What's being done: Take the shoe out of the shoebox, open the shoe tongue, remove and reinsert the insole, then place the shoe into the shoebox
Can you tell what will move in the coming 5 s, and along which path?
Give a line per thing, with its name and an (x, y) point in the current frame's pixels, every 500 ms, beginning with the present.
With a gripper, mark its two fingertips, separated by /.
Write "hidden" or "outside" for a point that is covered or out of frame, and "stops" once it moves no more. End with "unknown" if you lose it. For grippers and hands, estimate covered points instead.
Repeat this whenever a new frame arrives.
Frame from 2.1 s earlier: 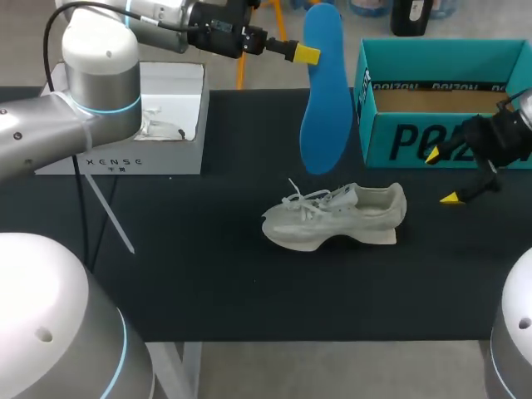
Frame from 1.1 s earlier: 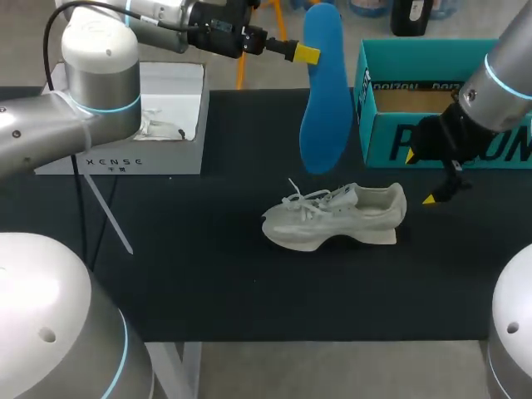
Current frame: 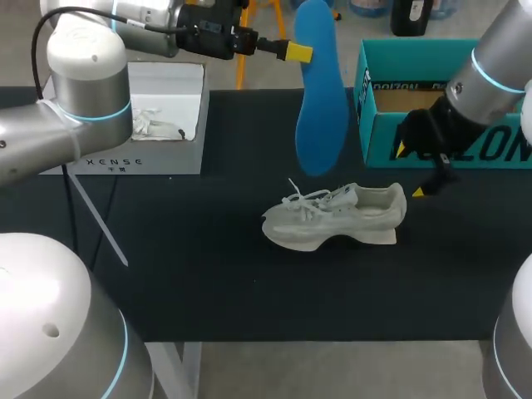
white sneaker: (335, 218) (335, 218) (340, 219) (346, 220) (351, 221) (364, 217) (376, 213) (383, 210) (381, 208) (379, 205) (390, 209)
robot's right gripper: (417, 195)/(403, 160) (389, 196)/(378, 162) (380, 209)/(368, 176) (370, 207)/(365, 195) (381, 193)/(380, 192) (399, 185)/(399, 183) (407, 189)/(407, 187) (417, 198)/(418, 196) (419, 200)/(420, 200) (414, 219)/(416, 219) (423, 228)/(425, 228)

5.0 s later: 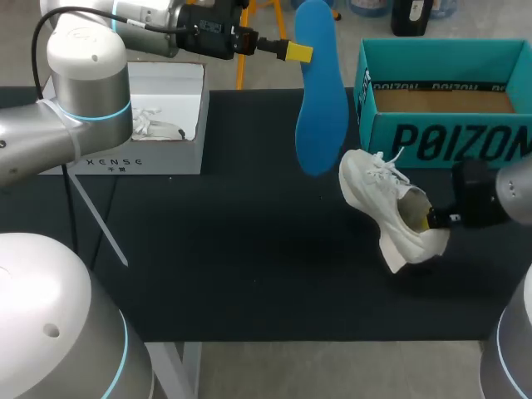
white sneaker: (390, 209) (390, 218) (382, 231) (372, 233) stops
robot's right gripper: (423, 228)/(425, 228) (423, 237)/(425, 237) (412, 253)/(414, 253) (397, 247)/(408, 248) (380, 210)/(413, 216) (394, 208)/(421, 216) (407, 183)/(423, 199) (416, 164)/(417, 189) (408, 154)/(414, 190) (389, 158)/(394, 197) (382, 146)/(383, 188)

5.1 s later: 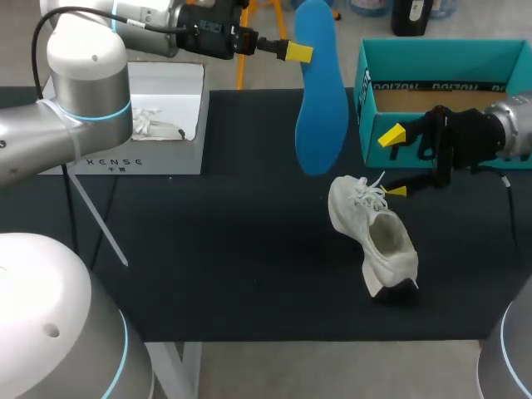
blue and black insole: (321, 93) (321, 93) (322, 92) (302, 148) (322, 157) (346, 166) (379, 171) (390, 168) (383, 171) stops
robot's left gripper: (311, 55)/(311, 55) (311, 55)/(311, 55) (311, 58)/(311, 58) (290, 131)/(290, 132) (313, 159)/(313, 160) (344, 160)/(343, 161) (379, 170)/(378, 171) (384, 167)/(384, 168) (376, 167)/(374, 173) (332, 138)/(319, 173) (332, 127)/(307, 161)
robot's right gripper: (381, 146)/(383, 187) (382, 146)/(383, 188) (382, 146)/(383, 188) (381, 146)/(383, 188) (381, 146)/(383, 187) (381, 146)/(383, 187) (381, 146)/(383, 187) (382, 159)/(383, 175) (382, 166)/(382, 168) stops

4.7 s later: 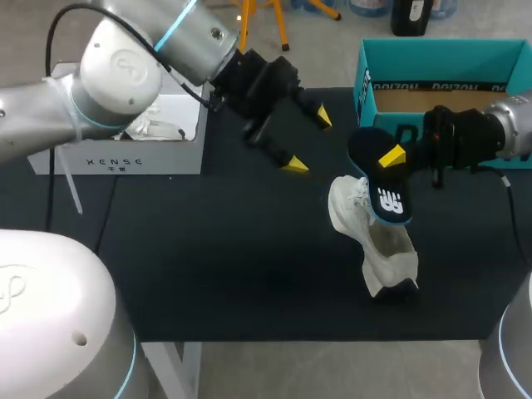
blue and black insole: (381, 174) (380, 174) (380, 175) (380, 175) (376, 187) (372, 198) (369, 207) stops
robot's left gripper: (326, 129)/(306, 167) (334, 128)/(307, 159) (351, 104)/(313, 134) (364, 99)/(318, 121) (366, 101)/(319, 118) (367, 100)/(321, 117) (358, 95)/(312, 115) (319, 121)/(278, 151) (321, 128)/(295, 171) (326, 138)/(309, 182) (341, 164)/(331, 206)
robot's right gripper: (382, 166)/(382, 169) (382, 166)/(382, 169) (382, 166)/(382, 169) (382, 166)/(382, 169) (380, 185)/(380, 188) (370, 195)/(371, 198) stops

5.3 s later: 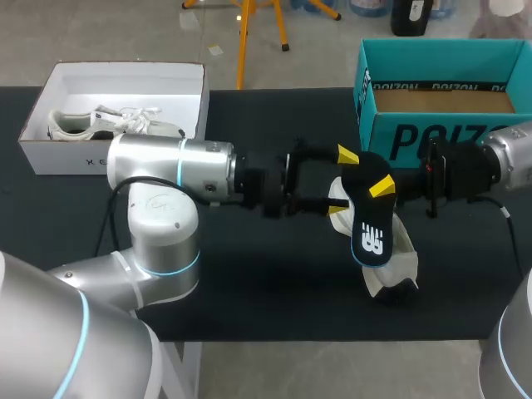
blue and black insole: (369, 207) (369, 207) (369, 207) (369, 207) (371, 215) (364, 219) (364, 220) (367, 221) (368, 221) (369, 225) (370, 232)
robot's left gripper: (359, 163)/(351, 203) (370, 161)/(361, 200) (357, 173)/(351, 201) (359, 187)/(358, 189) (358, 191)/(358, 192) (346, 193)/(346, 195) (353, 195)/(353, 197) (355, 201)/(355, 202) (356, 201)/(355, 202) stops
robot's right gripper: (372, 196)/(372, 198) (372, 196)/(372, 198) (372, 196)/(372, 198) (372, 196)/(372, 198) (389, 186)/(390, 203) (433, 183)/(441, 208) (442, 200)/(451, 213) (484, 199)/(497, 193) (501, 192)/(522, 182) stops

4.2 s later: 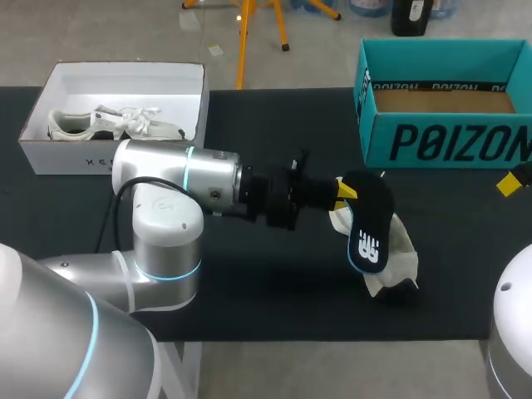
blue and black insole: (368, 220) (369, 227) (370, 234) (371, 241) (383, 246) (395, 251) (403, 255) (400, 253) (398, 245) (395, 241) (395, 248)
robot's left gripper: (356, 198)/(356, 200) (360, 199)/(359, 200) (360, 199)/(359, 201) (358, 220)/(358, 222) (381, 246)/(381, 247) (400, 247)/(400, 249) (392, 245)/(392, 246) (388, 241)/(388, 242) (386, 234)/(385, 236) (381, 233)/(381, 234) (387, 228)/(383, 242)

